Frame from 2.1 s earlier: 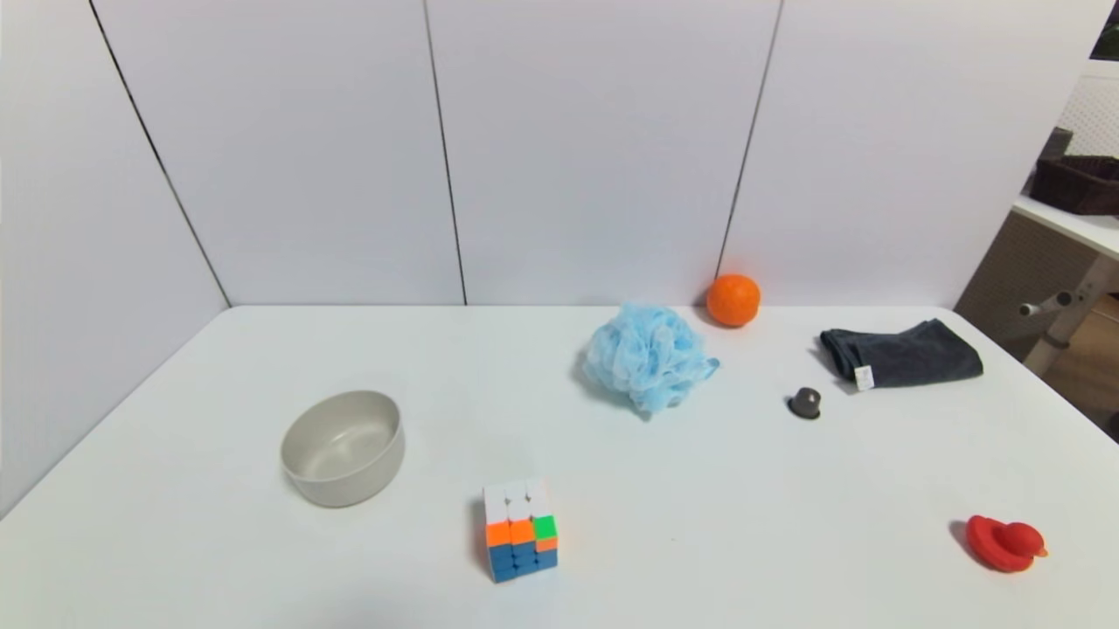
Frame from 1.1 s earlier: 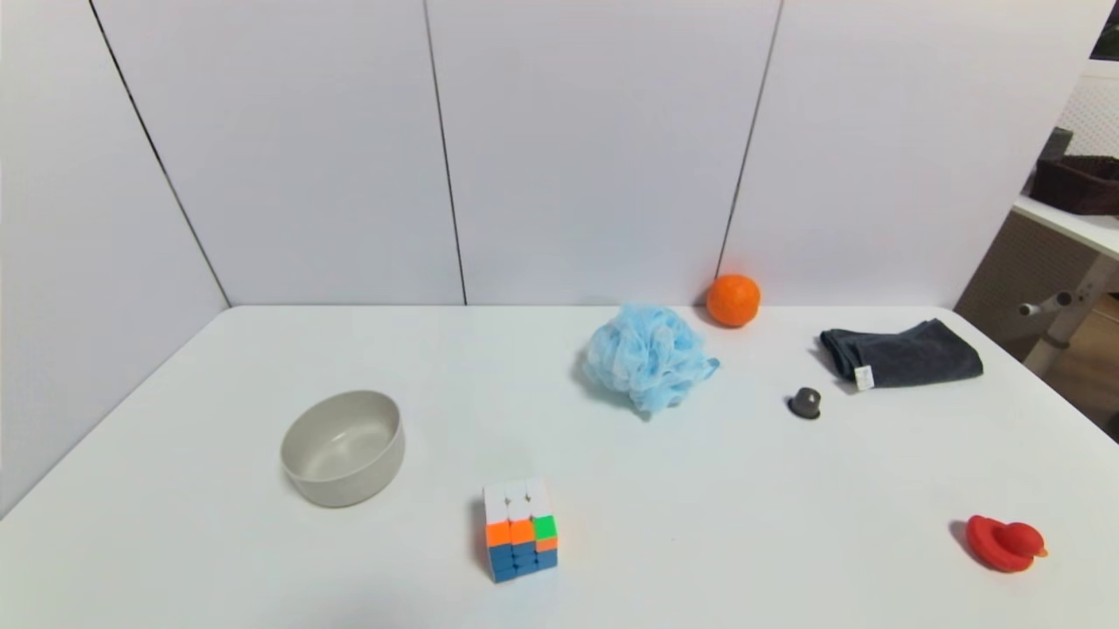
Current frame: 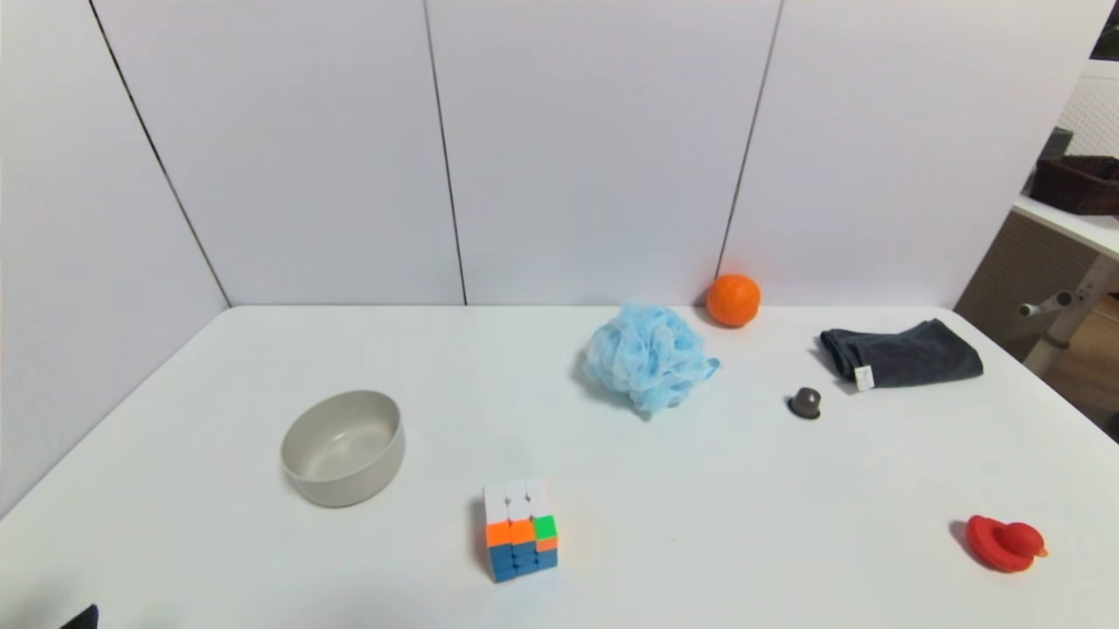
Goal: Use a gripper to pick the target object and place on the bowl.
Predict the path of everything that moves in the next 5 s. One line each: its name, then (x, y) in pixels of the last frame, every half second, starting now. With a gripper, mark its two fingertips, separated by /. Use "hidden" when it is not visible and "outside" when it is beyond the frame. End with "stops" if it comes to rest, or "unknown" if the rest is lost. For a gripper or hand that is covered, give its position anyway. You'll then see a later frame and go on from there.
light blue bath pouf: (649, 358) (649, 358) (649, 358) (649, 358) (649, 358) (650, 358) (653, 361) (660, 360) (639, 329) (506, 302) (394, 324)
robot's left gripper: outside/(80, 608) (170, 357)/(254, 426) (400, 285)/(458, 340) (533, 276)/(583, 328) (620, 286)/(666, 339) (635, 314)/(677, 364) (630, 336)/(671, 384) (638, 347)/(658, 370) (624, 320)/(639, 339) (495, 288)/(510, 307) (332, 319)/(349, 339)

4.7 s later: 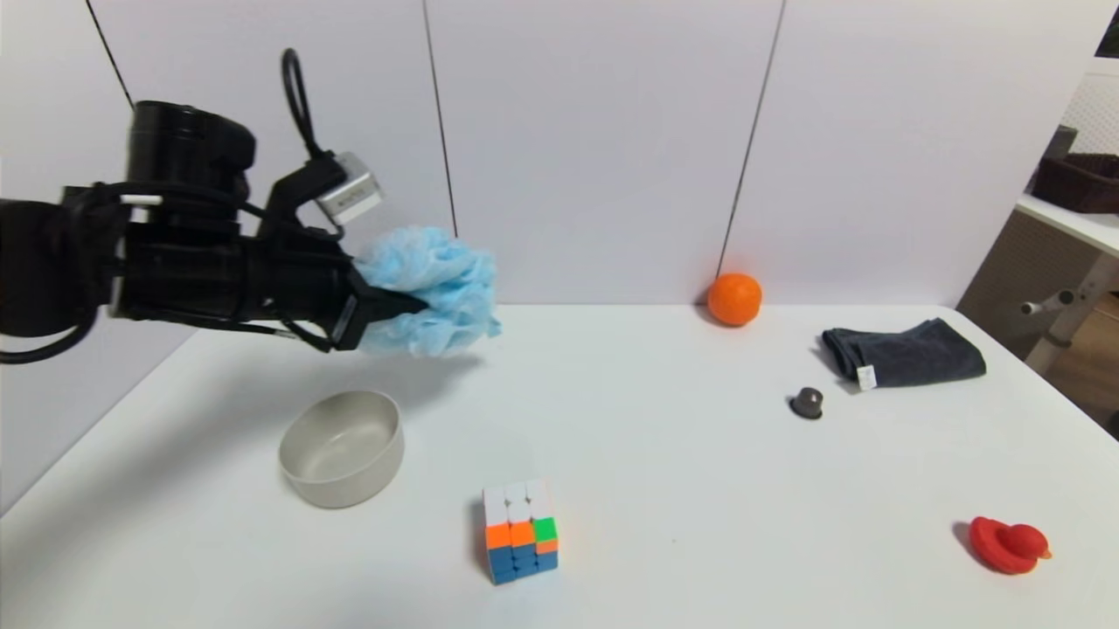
light blue bath pouf: (423, 292) (369, 352) (323, 404) (333, 405) stops
robot's left gripper: (407, 284)/(423, 303) (304, 360)/(322, 382) (304, 390)/(320, 412) (321, 378)/(337, 398) (327, 387)/(342, 405) (324, 400)/(340, 417) (320, 390)/(344, 418) (308, 369)/(349, 414) (270, 341)/(322, 396) (185, 274)/(259, 339) outside/(70, 377)

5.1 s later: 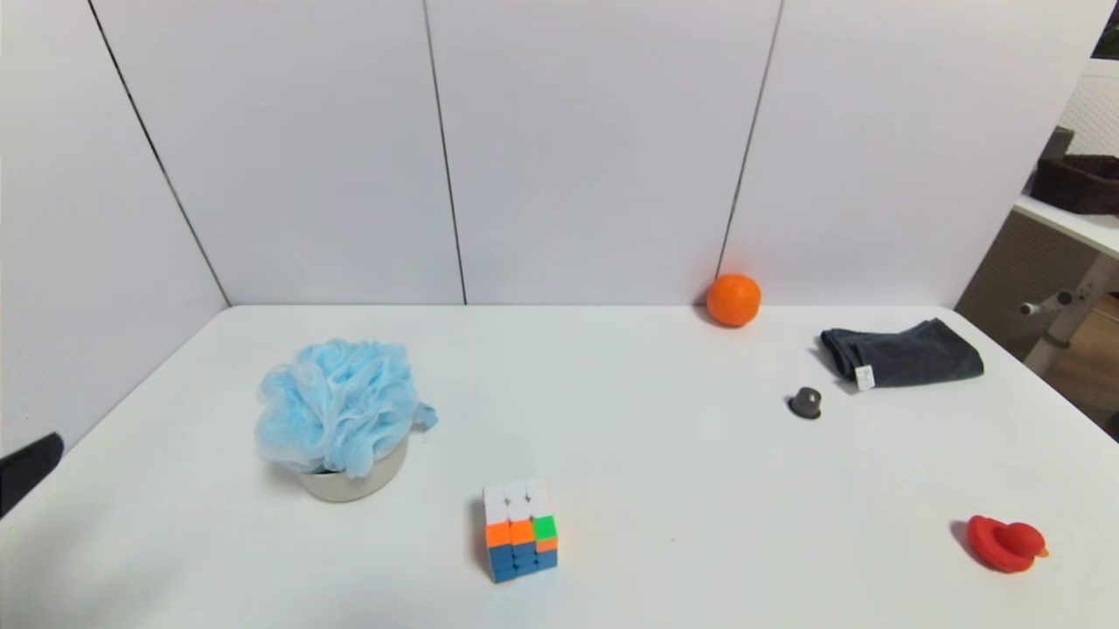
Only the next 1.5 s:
robot's left gripper: outside/(36, 440) outside outside outside

